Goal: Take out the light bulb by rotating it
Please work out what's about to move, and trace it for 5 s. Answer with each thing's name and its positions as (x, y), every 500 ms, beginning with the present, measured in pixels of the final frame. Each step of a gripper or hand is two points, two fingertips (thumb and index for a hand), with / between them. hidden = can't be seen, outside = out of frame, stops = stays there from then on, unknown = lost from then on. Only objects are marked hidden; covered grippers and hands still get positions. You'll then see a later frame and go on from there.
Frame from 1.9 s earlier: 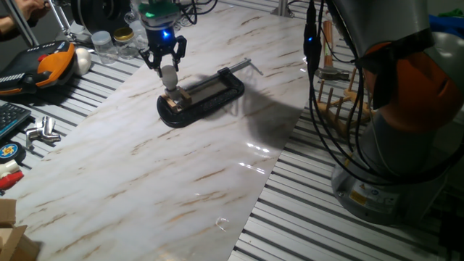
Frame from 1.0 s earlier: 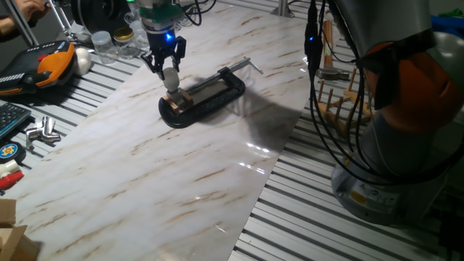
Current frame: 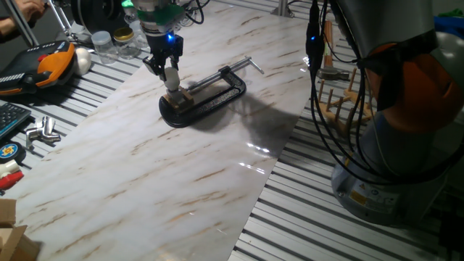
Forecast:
gripper: (163, 78)/(173, 70) (164, 78)/(173, 69) (165, 79)/(171, 69) (166, 79)/(170, 69) (167, 79)/(169, 69) (167, 79)/(169, 69) (167, 79)/(169, 70) (166, 80)/(168, 67) (157, 71)/(164, 56) (155, 64)/(165, 51) (158, 62)/(164, 57)

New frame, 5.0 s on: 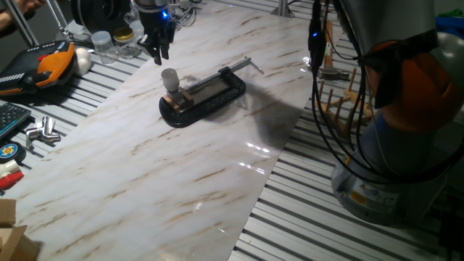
human hand: (35, 6)/(41, 2) (36, 8)/(42, 4) (39, 11)/(46, 7) (41, 13)/(48, 9) stops

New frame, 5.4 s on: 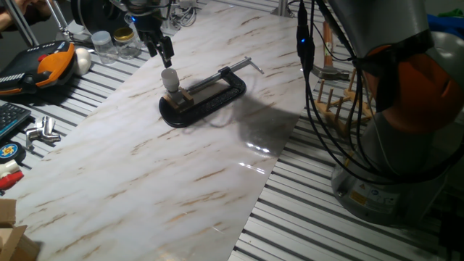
gripper: (154, 55)/(167, 64) (156, 54)/(165, 65) (158, 54)/(164, 66) (160, 54)/(162, 67) (163, 59)/(162, 72) (165, 63)/(164, 76) (167, 65)/(166, 79) (168, 66)/(168, 80) (169, 68)/(169, 82) stops

